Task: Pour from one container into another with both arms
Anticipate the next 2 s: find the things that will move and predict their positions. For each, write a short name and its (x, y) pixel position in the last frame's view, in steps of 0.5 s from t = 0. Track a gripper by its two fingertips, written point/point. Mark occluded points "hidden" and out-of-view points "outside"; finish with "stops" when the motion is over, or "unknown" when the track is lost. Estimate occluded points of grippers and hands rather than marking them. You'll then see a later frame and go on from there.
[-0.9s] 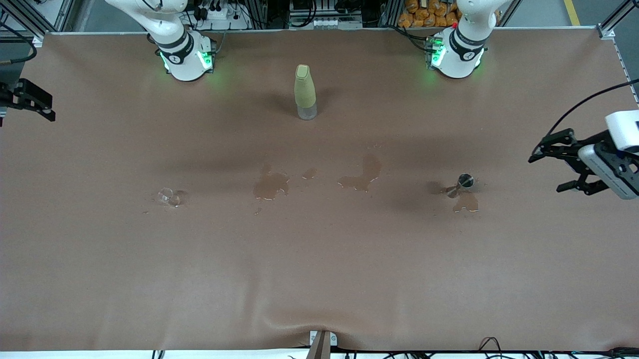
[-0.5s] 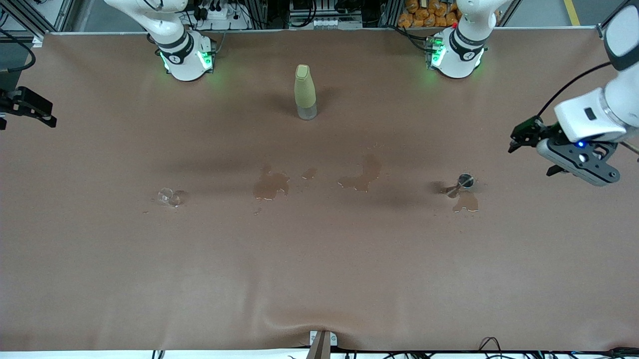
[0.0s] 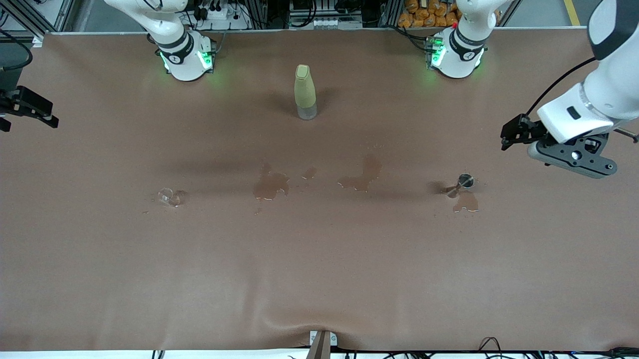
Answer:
robot's left gripper: (504, 148)/(544, 161) (494, 154)/(533, 155) (494, 164)/(531, 162) (501, 170)/(537, 167) (496, 174)/(532, 171)

